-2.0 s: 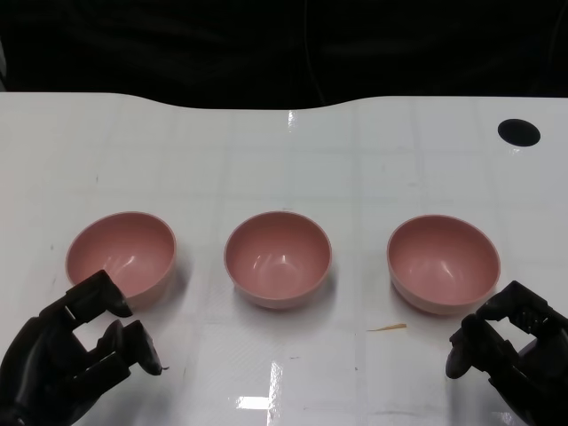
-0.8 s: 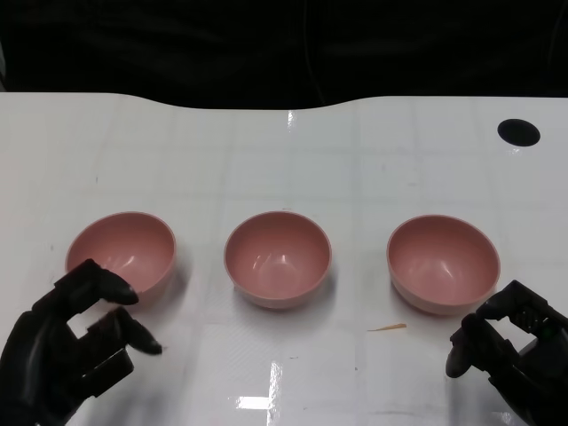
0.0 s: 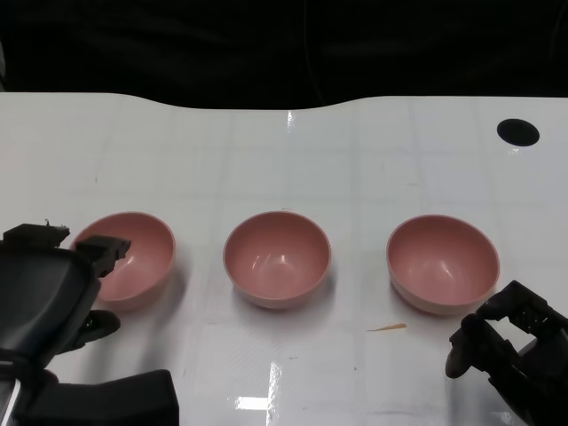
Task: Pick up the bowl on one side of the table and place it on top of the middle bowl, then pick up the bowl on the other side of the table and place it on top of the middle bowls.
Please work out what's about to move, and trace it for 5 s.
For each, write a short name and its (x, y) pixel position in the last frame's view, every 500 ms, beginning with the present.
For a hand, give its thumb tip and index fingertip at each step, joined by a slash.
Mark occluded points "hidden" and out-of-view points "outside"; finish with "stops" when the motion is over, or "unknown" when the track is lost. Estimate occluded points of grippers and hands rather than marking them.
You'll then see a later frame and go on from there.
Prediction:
pink bowl: (122, 261) (122, 261) (122, 261) (120, 258) (114, 252) (119, 242) (126, 240) (145, 211) (191, 166) (258, 164) (280, 183)
hand on the left: (119, 324)/(124, 254) (123, 327)/(136, 247) (132, 322)/(146, 250) (135, 313)/(151, 251) (132, 299)/(157, 250) (134, 281)/(157, 240) (140, 280)/(152, 248) (159, 261)/(168, 230) (201, 230)/(212, 200) (259, 231)/(274, 201) (280, 249)/(297, 217)

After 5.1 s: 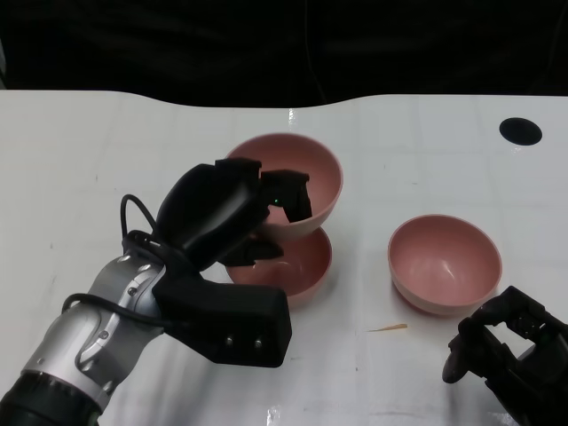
pink bowl: (283, 187) (279, 209) (277, 222) (275, 229) (274, 235) (275, 239) (279, 241) (279, 245) (278, 252) stops
hand on the left: (283, 253)/(301, 220) (280, 271)/(298, 238) (278, 282)/(295, 248) (277, 288)/(293, 254) (276, 293)/(290, 259) (276, 295)/(291, 262) (280, 297)/(295, 264) (292, 297)/(308, 251) (310, 298)/(325, 231) (310, 310)/(326, 237) (310, 315)/(328, 226)

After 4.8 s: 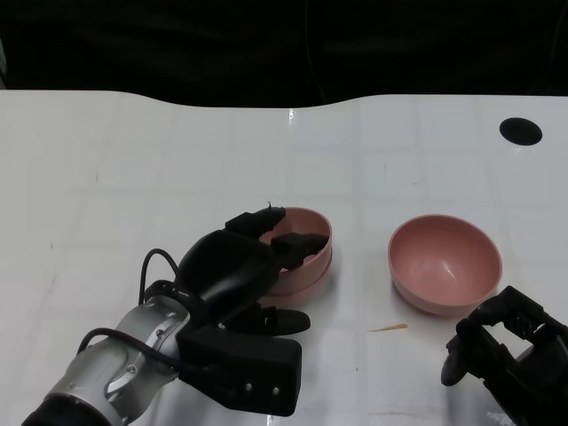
hand on the left: (310, 323)/(328, 239) (310, 303)/(328, 208) (222, 238)/(271, 234) (193, 290)/(218, 267) (164, 342)/(165, 301) (147, 374)/(133, 321) (149, 377)/(134, 324) (150, 377)/(134, 324) (153, 373)/(137, 322) (156, 372)/(140, 319) (158, 371)/(142, 316)
hand on the right: (446, 384)/(469, 322) (448, 378)/(470, 322) (442, 345)/(443, 316) (444, 346)/(438, 307) (447, 347)/(433, 298) (449, 344)/(430, 283) (452, 337)/(431, 261) (448, 336)/(424, 256) (435, 337)/(409, 264) (426, 333)/(399, 265) (419, 325)/(393, 262)

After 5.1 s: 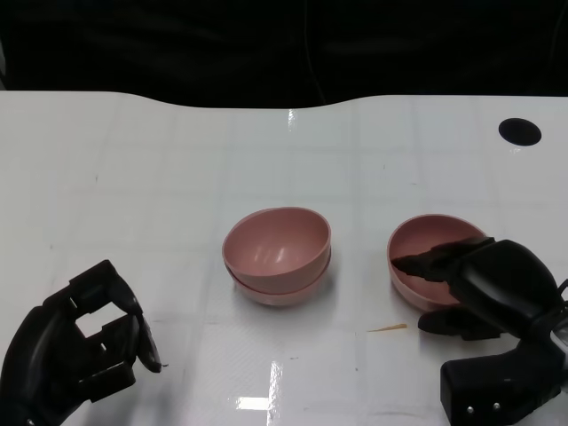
pink bowl: (443, 264) (441, 260) (440, 255) (404, 232) (344, 197) (285, 162) (284, 177) (283, 192) (277, 208) (269, 221) (271, 233)
hand on the right: (418, 323)/(391, 262) (417, 315)/(402, 263) (416, 306)/(412, 265) (387, 286)/(385, 249) (339, 259)/(332, 221) (291, 233)/(280, 193) (291, 244)/(278, 206) (291, 256)/(277, 219) (288, 271)/(272, 235) (286, 279)/(265, 244) (286, 290)/(240, 227)

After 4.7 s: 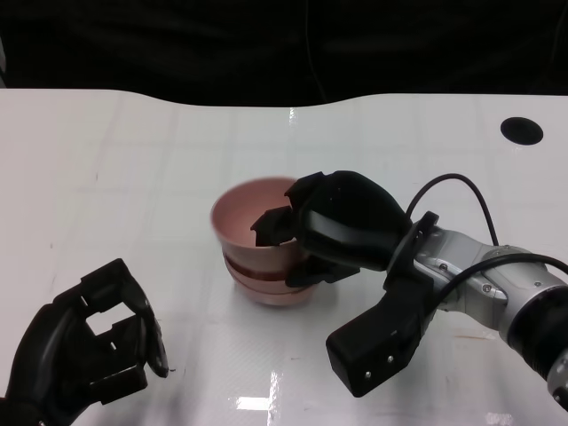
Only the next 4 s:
pink bowl: (266, 225) (274, 238) stops
hand on the left: (165, 376)/(152, 320) (165, 376)/(152, 320) (164, 374)/(151, 316) (162, 371)/(150, 312) (162, 369)/(149, 307) stops
hand on the right: (286, 280)/(263, 245) (287, 296)/(225, 216) (321, 273)/(278, 209) (356, 250)/(331, 202) (407, 265)/(415, 223) (440, 357)/(445, 281) (450, 361)/(462, 284) (462, 362)/(484, 285) (465, 366)/(487, 290)

